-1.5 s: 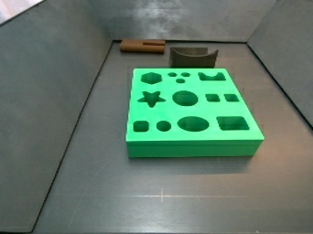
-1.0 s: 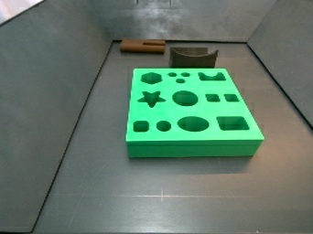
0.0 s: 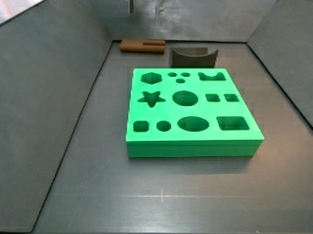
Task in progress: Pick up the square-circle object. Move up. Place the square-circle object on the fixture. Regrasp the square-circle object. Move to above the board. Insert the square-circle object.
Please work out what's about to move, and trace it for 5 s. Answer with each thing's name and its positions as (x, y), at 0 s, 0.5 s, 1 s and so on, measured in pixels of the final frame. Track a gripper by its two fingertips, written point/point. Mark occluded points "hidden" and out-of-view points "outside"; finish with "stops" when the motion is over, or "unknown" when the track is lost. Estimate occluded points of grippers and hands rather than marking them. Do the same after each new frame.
brown two-pronged square-circle peg: (142, 46) (142, 46) (142, 46) (142, 46) (142, 46) (142, 46) (143, 46) (143, 46) (143, 45) (142, 44) (142, 39)
gripper: (157, 19)/(134, 14) (154, 29)/(136, 21) (152, 32)/(138, 23) (150, 37)/(140, 27) (151, 36)/(145, 27) (152, 41)/(149, 33) (145, 50)/(144, 40) (145, 55)/(143, 45) (143, 51)/(143, 46) (143, 50)/(142, 45) (143, 44)/(142, 39)

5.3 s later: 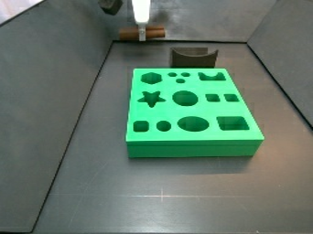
brown two-pronged square-circle peg: (142, 33) (142, 25) (142, 14) (140, 5) hidden (141, 0) (165, 0) (189, 2) (197, 1) stops
gripper: (143, 38)/(142, 34) (144, 30)/(143, 26) (143, 19)/(143, 16) (143, 8)/(142, 5) outside outside (185, 0)/outside (204, 2)/(189, 2) (209, 6)/(193, 8) stops

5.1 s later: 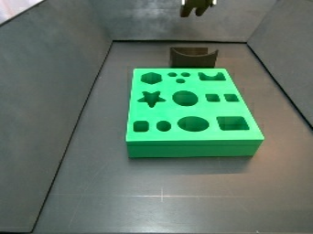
brown two-pronged square-circle peg: (197, 1) (195, 25) (196, 49) stops
gripper: (207, 6)/(192, 7) (203, 32)/(189, 31) (202, 54)/(189, 54) (202, 55)/(189, 55) (214, 44)/(183, 44) (219, 20)/(186, 20) (204, 19)/(171, 17) (186, 19)/(153, 17) (170, 45)/(138, 40) (166, 54)/(139, 44) (163, 57)/(144, 40)

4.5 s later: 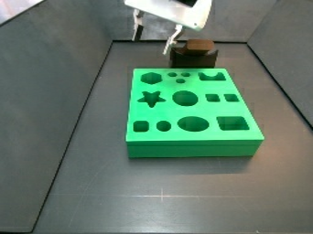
brown two-pronged square-circle peg: (196, 51) (196, 51) (196, 51) (196, 51) (196, 51) (196, 51) (196, 51) (196, 49) (198, 40) (203, 28) (212, 11)
gripper: (166, 54)/(139, 44) (163, 57)/(144, 40) (160, 58)/(150, 37) (157, 59)/(155, 34) (163, 58)/(164, 33) (176, 59)/(176, 33) (187, 59)/(187, 33) (196, 59)/(195, 33) (201, 59)/(199, 33) (208, 29)/(206, 17) (221, 3)/outside

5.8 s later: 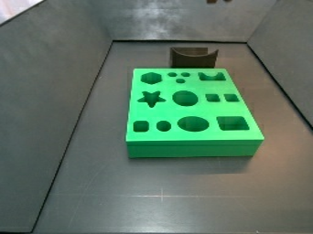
brown two-pronged square-circle peg: (219, 0) (198, 0) (153, 1) (145, 4) (136, 6) (141, 10) (141, 26) (140, 50) (145, 65) (153, 70) (167, 82)
gripper: outside outside outside outside outside outside outside (155, 34)/(137, 27) (149, 57)/(137, 46) (159, 60)/(154, 48) (176, 74)/(171, 62)

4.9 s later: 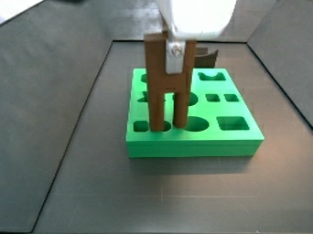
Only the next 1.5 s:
brown two-pronged square-circle peg: (169, 81) (159, 84) (151, 89) (152, 107)
gripper: (176, 72)/(170, 60) (165, 76)/(162, 63) (155, 80)/(154, 67) (154, 104)/(154, 90)

